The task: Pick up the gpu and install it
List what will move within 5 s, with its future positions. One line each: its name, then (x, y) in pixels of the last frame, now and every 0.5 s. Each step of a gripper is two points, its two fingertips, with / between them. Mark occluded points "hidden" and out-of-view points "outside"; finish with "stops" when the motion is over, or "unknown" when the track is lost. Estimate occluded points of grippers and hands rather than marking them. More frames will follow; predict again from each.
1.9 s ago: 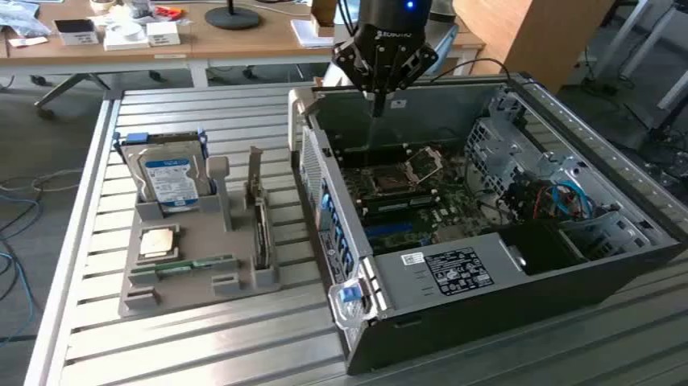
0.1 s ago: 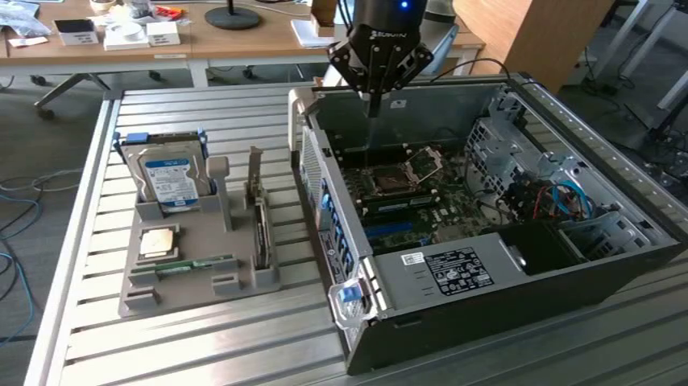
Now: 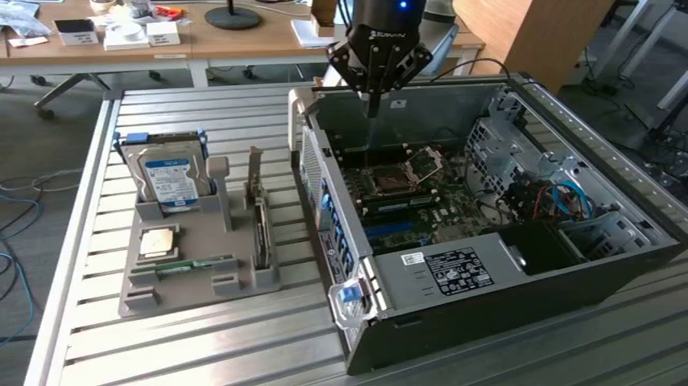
gripper: (368, 112)/(368, 112) (365, 113)/(364, 113) (361, 113)/(361, 113) (357, 113)/(357, 113) (353, 114)/(353, 114) (349, 114)/(348, 114) (344, 115)/(344, 115) (340, 115)/(339, 115) (335, 116)/(334, 116) (328, 116)/(328, 116) (319, 117)/(319, 117)

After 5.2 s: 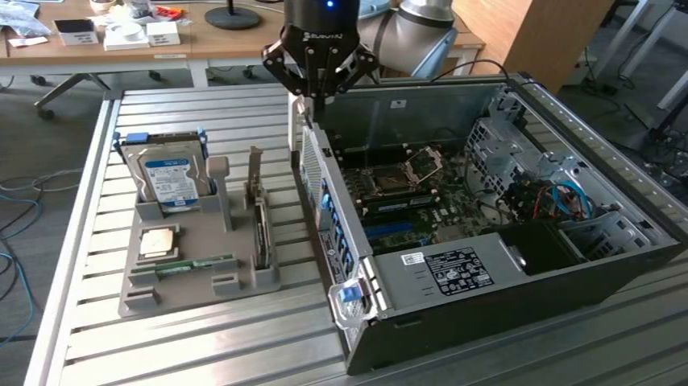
gripper: (315, 118)/(314, 118) (302, 119)/(302, 119) (288, 121)/(288, 121) (278, 122)/(277, 122) (270, 123)/(269, 123) (263, 124)/(263, 124) (260, 124)/(260, 125) stops

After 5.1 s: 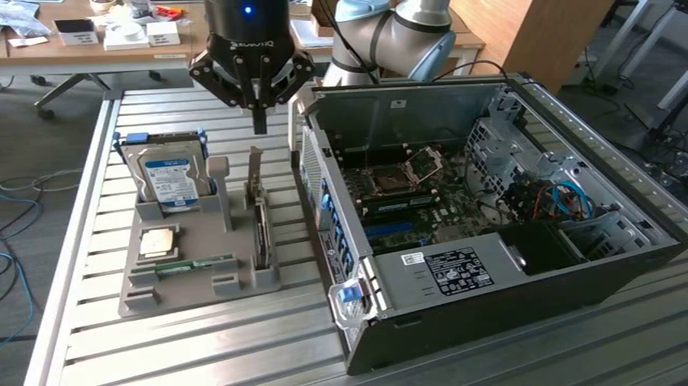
gripper: (260, 131)/(260, 131) (261, 136)/(261, 136) (262, 142)/(262, 142) (263, 146)/(262, 146) (259, 148)/(259, 148) (251, 149)/(251, 149) stops

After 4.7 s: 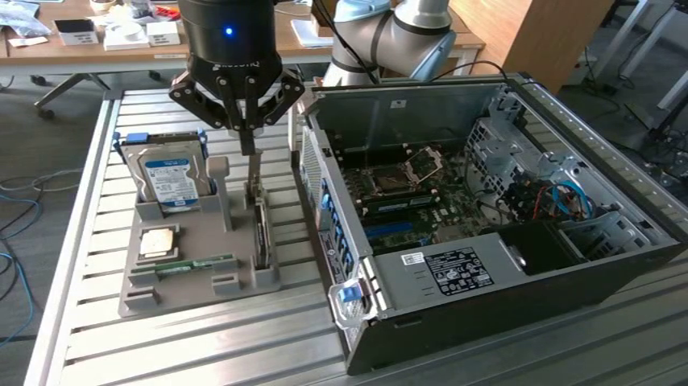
gripper: (249, 151)/(248, 151) (251, 151)/(246, 151) (259, 150)/(237, 152) (260, 153)/(237, 154) (260, 158)/(238, 160) (261, 164)/(239, 166) (261, 169)/(239, 171) (262, 174)/(240, 176) (262, 178)/(241, 180) (262, 180)/(241, 182) (263, 184)/(242, 186)

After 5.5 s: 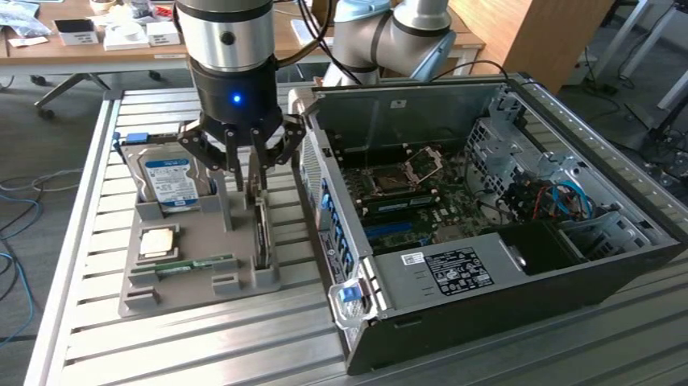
gripper: (263, 185)/(242, 187) (266, 184)/(239, 187) (266, 187)/(239, 190) (266, 192)/(240, 194) (267, 196)/(241, 199) (267, 200)/(241, 203) (267, 200)/(242, 203) (269, 203)/(243, 205) (270, 206)/(245, 208) (273, 207)/(248, 210) (273, 211)/(249, 214)

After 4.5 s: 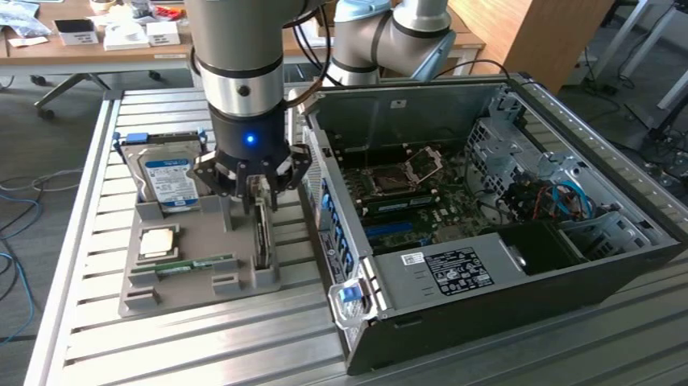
gripper: (273, 207)/(248, 210) (273, 211)/(249, 214) (274, 215)/(250, 218) (274, 219)/(250, 222) (273, 221)/(249, 223) stops

